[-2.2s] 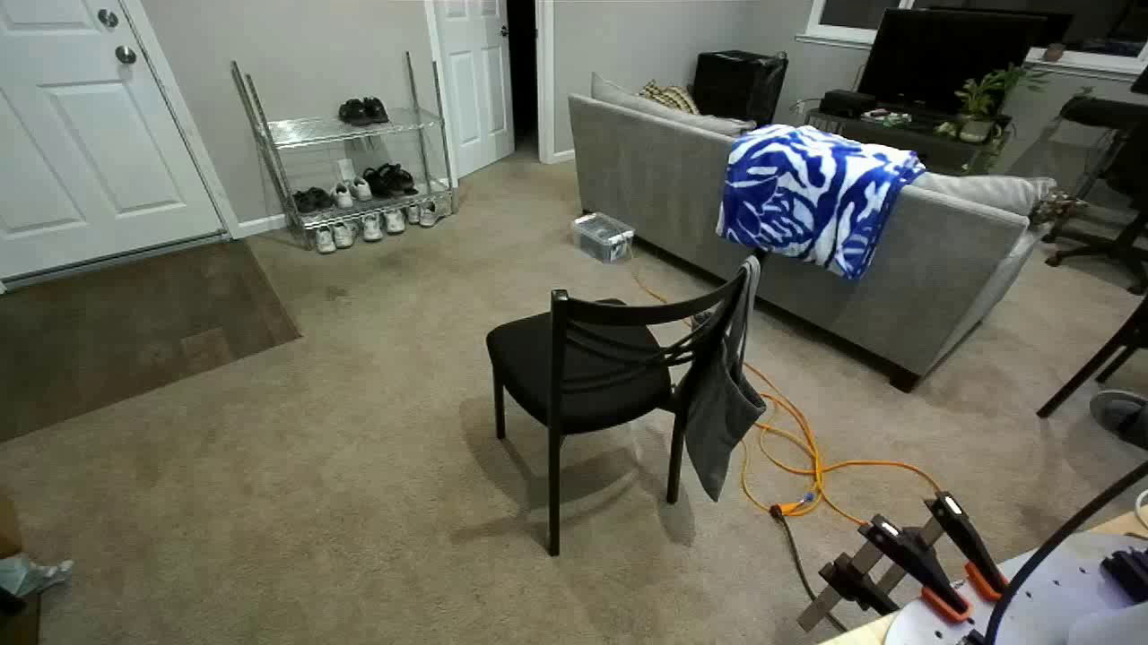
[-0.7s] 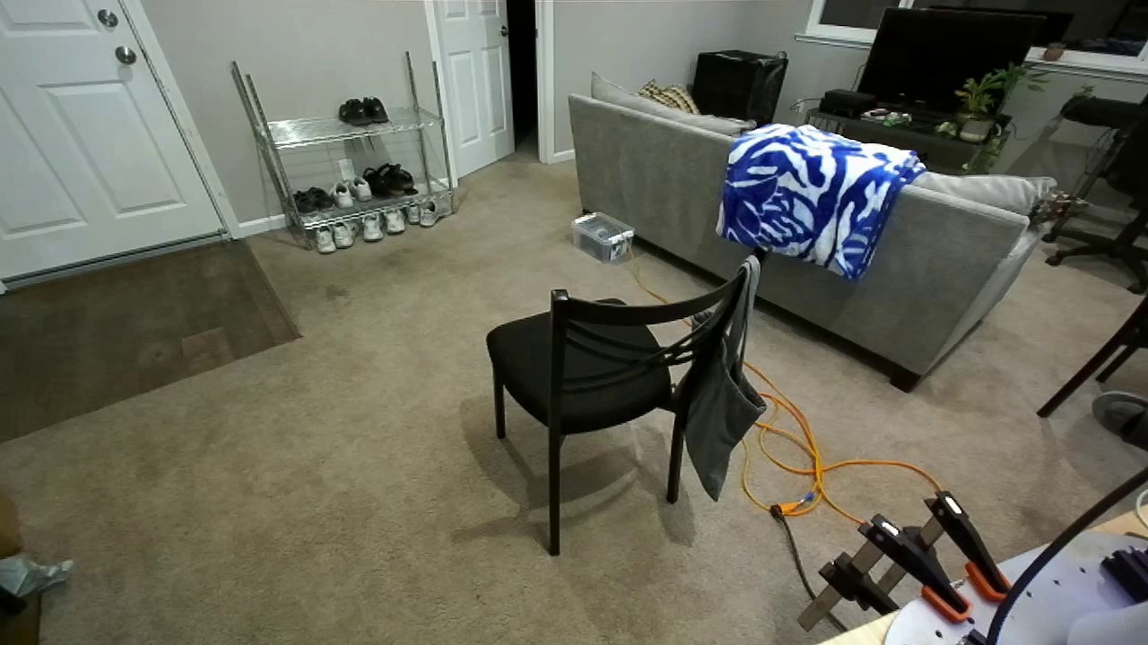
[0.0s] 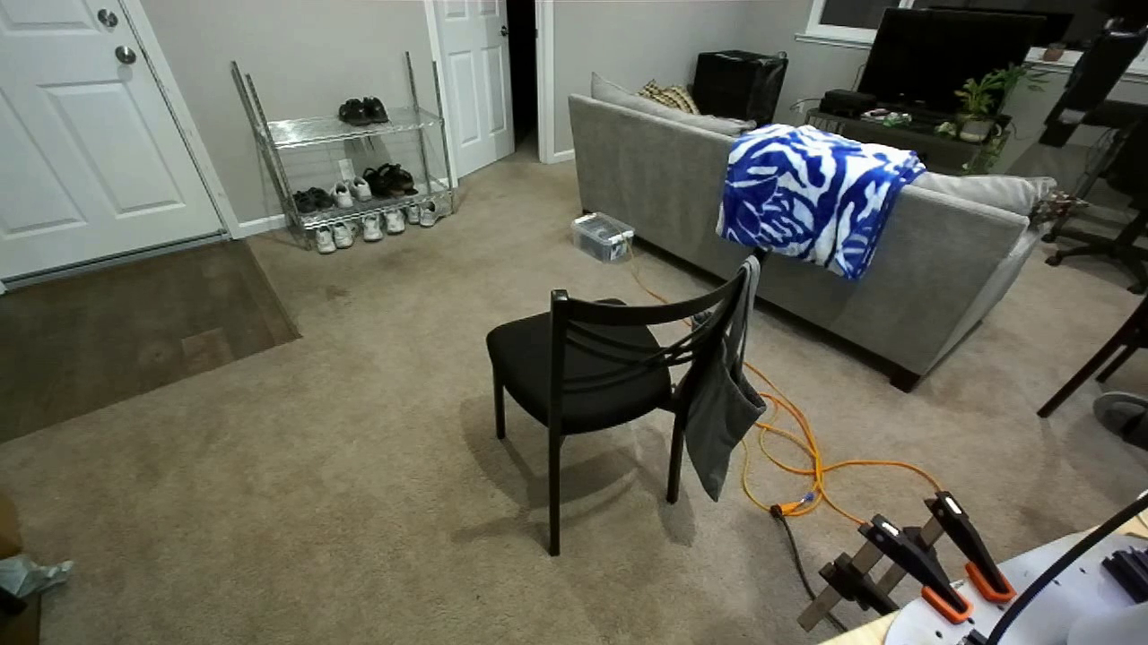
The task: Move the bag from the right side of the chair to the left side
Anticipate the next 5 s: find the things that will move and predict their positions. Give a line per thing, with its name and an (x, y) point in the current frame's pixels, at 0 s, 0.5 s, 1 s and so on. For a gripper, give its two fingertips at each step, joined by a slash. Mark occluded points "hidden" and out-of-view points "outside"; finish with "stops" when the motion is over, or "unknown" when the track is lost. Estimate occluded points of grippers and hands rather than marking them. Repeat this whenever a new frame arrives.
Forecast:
gripper: (1054, 127)/(1049, 145) (1009, 141)/(1014, 162) (1009, 141)/(1015, 161) (985, 155)/(995, 176) (893, 181)/(921, 203) (817, 162)/(853, 186) (765, 149)/(803, 175) (764, 153)/(801, 178) (741, 184)/(781, 207) (738, 245)/(786, 254) (751, 257)/(798, 259)

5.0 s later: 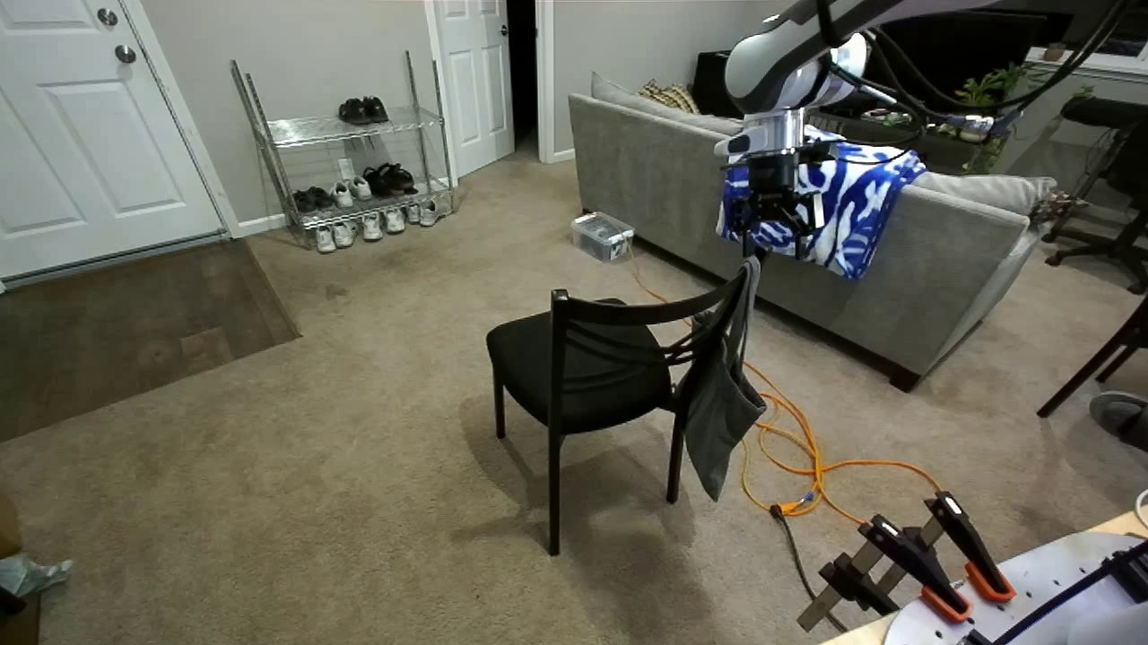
gripper: (751, 257)/(798, 259) (744, 259)/(788, 262) (742, 255)/(786, 259) (716, 244)/(757, 253) (722, 249)/(763, 257) (727, 257)/(769, 264) (719, 264)/(761, 273) (713, 248)/(754, 259) (710, 250)/(753, 261) (715, 257)/(751, 267) (734, 263)/(751, 267)

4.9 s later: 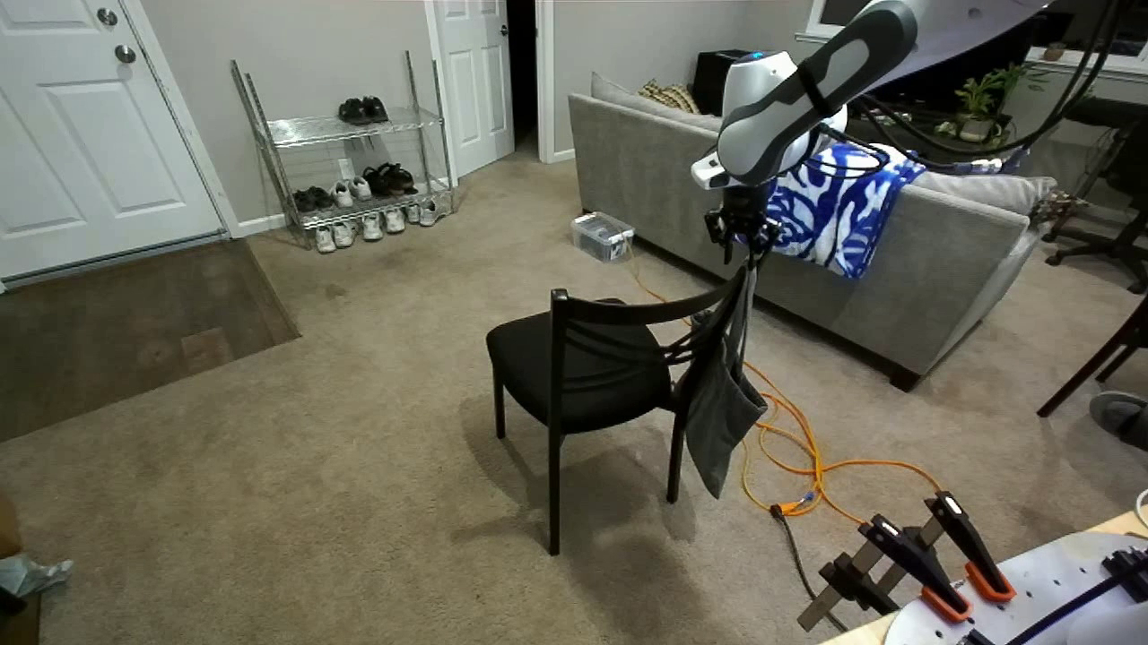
grey tote bag: (723, 396) (724, 391) (725, 386) (738, 366) (785, 354) (790, 397) (716, 417) (733, 434) (699, 448) (679, 444) (676, 445)
gripper: (729, 262)/(751, 268) (744, 254)/(748, 255) (738, 230)/(741, 232) (770, 208)/(774, 210) (833, 194)/(836, 195) (808, 234)/(812, 235) (778, 262)/(782, 262) (750, 279)/(754, 279) (731, 290)/(735, 289) (706, 292)/(710, 291) (683, 296)/(687, 294)

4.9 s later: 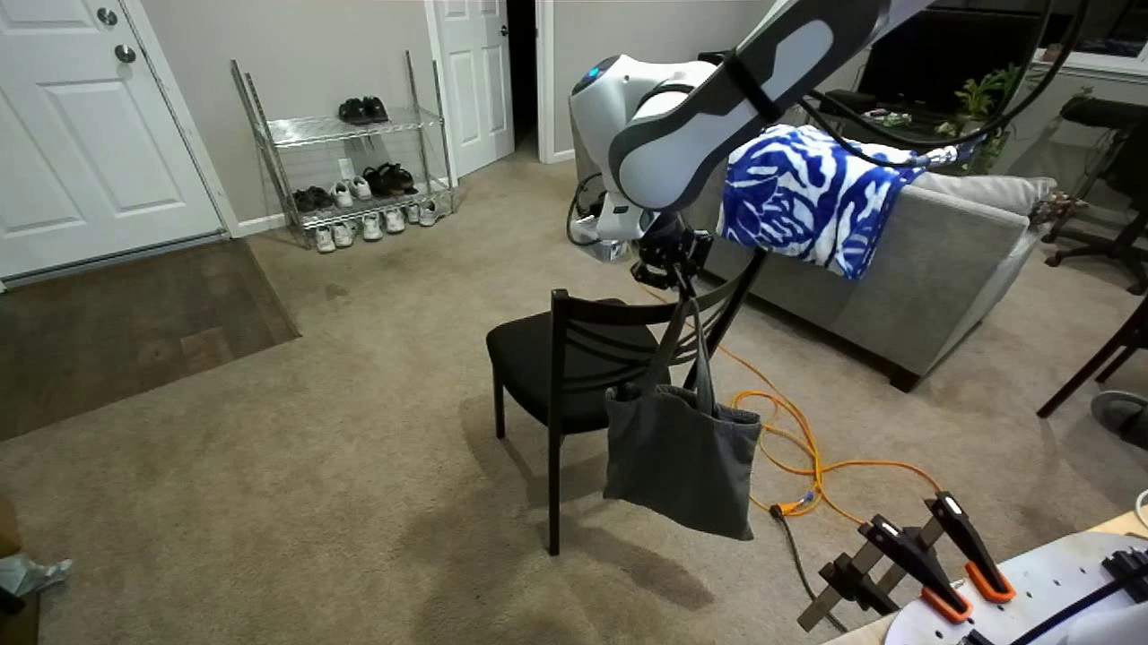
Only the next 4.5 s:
grey tote bag: (682, 443) (660, 453) (644, 453) (584, 448) (576, 420) (572, 408) (568, 398) (567, 396) (574, 417) (576, 428)
gripper: (687, 296)/(691, 294) (673, 298)/(676, 296) (637, 302)/(640, 299) (607, 292)/(610, 290) (575, 266)/(578, 264) (564, 243)/(568, 241) (577, 219)/(581, 217) (612, 223)/(616, 222) (639, 254)/(649, 251) (650, 265)/(685, 256)

